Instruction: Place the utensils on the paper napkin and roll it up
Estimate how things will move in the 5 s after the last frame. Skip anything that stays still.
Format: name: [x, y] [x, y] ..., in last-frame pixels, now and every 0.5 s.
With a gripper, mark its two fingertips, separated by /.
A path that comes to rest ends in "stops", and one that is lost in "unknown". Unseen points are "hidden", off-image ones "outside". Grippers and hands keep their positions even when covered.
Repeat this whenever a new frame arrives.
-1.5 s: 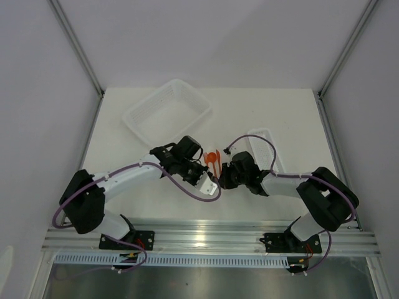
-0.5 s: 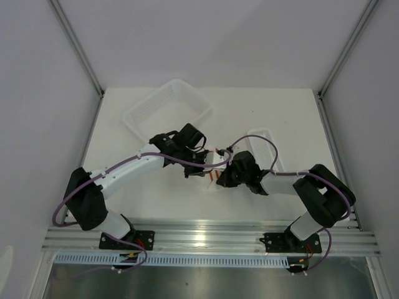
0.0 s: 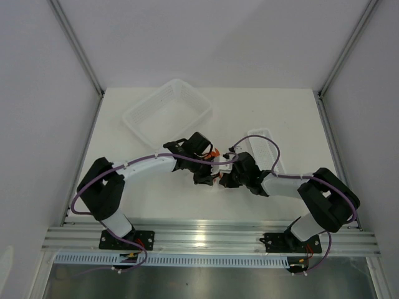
robot's left gripper: [213, 183]/[213, 185] [216, 188]/[216, 190] [218, 187]/[219, 189] [216, 181]/[217, 184] [219, 180]/[220, 182] [218, 181]/[219, 183] [217, 181]/[218, 184] [210, 182]/[211, 184] [202, 181]/[204, 183] [198, 176]/[201, 178] [195, 175]/[198, 177]
robot's right gripper: [220, 182]/[220, 182] [219, 181]/[219, 181] [219, 181]/[219, 181] [221, 180]/[221, 180] [230, 181]/[230, 181] [237, 171]/[237, 171] [237, 174]/[237, 174] [233, 172]/[233, 172] [232, 170]/[232, 170] [227, 172]/[227, 172] [226, 169]/[226, 169]

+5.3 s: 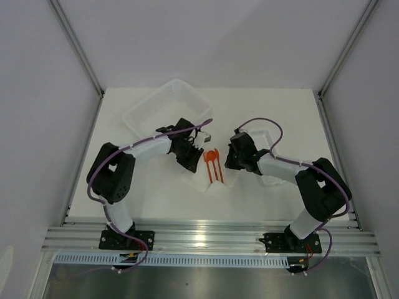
robot's left gripper: [193, 169]/[196, 172] [200, 167]/[203, 170] [204, 168]/[206, 171] [206, 170]/[208, 172] [207, 169]/[209, 171] [206, 164]/[209, 166] [204, 174]/[206, 177] [204, 174]/[205, 177] [205, 179]/[207, 183] [210, 185]/[212, 188] [210, 187]/[212, 190]
robot's right gripper: [226, 164]/[226, 164] [221, 165]/[221, 165] [222, 165]/[222, 165] [219, 164]/[219, 164] [220, 164]/[220, 164] [231, 163]/[231, 163] [216, 190]/[216, 190] [216, 187]/[216, 187] [215, 183]/[215, 183] stops

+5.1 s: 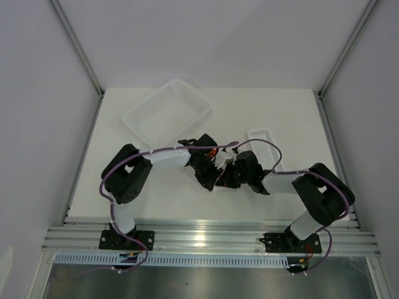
robot's right gripper: [216, 183]/[216, 183] [226, 179]/[226, 179] [238, 175]/[241, 177] [239, 174]/[243, 177] [238, 171]/[241, 174] [238, 172]/[241, 174] [235, 169]/[238, 171] [244, 173]/[245, 173] [239, 178]/[239, 178] [237, 173]/[237, 173] [233, 168]/[233, 168]

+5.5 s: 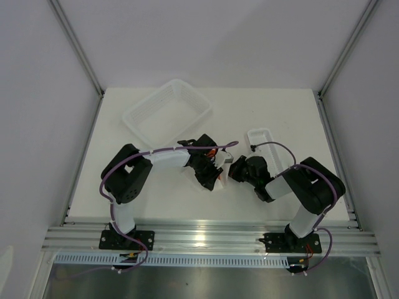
robot's left gripper: [210, 186]/[212, 189] [210, 186]/[212, 189] [210, 186]/[212, 189] [209, 185]/[211, 188] [208, 184]/[211, 187] [207, 183]/[209, 187] [204, 173]/[207, 177] [201, 164]/[204, 167] [203, 169]/[204, 170] [203, 173]/[204, 174] [203, 173]/[205, 174]
robot's right gripper: [223, 168]/[223, 168] [220, 168]/[220, 168] [222, 166]/[222, 166] [218, 172]/[218, 172] [214, 174]/[214, 174] [214, 175]/[214, 175] [214, 174]/[214, 174] stops

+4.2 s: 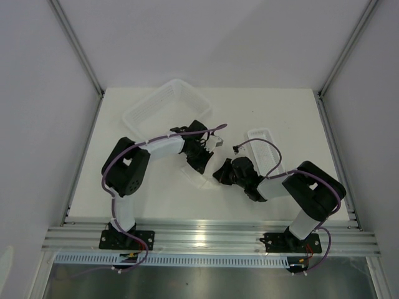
robot's right gripper: [214, 174]/[214, 174] [214, 175]/[214, 175] [219, 179]/[219, 179] [219, 185]/[219, 185] [218, 185]/[218, 185] [220, 183]/[220, 183] [219, 185]/[219, 185] [215, 183]/[215, 183] [215, 177]/[215, 177] [207, 169]/[207, 169] [205, 169]/[205, 169]

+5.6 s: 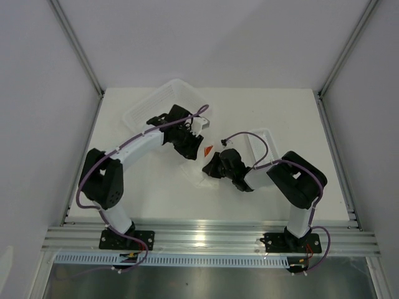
white paper napkin: [203, 166] [202, 166] [202, 166] [202, 166] [202, 166] [204, 165] [207, 165] [209, 164] stops
robot's left gripper: [190, 154]/[195, 159] [176, 163]/[182, 167] [177, 167]/[184, 171] [178, 168]/[185, 171] [185, 173]/[186, 173] [189, 170]/[189, 170] [200, 167]/[200, 167] [205, 166]/[205, 166] [205, 164]/[205, 164] stops
robot's right gripper: [203, 169]/[203, 169] [202, 169]/[202, 169] [202, 169]/[202, 169] [202, 171]/[202, 171] [203, 171]/[203, 171] [203, 171]/[203, 171] [203, 171]/[203, 171] [203, 171]/[203, 171] [205, 173]/[205, 173] [210, 171]/[210, 171] [215, 165]/[215, 165]

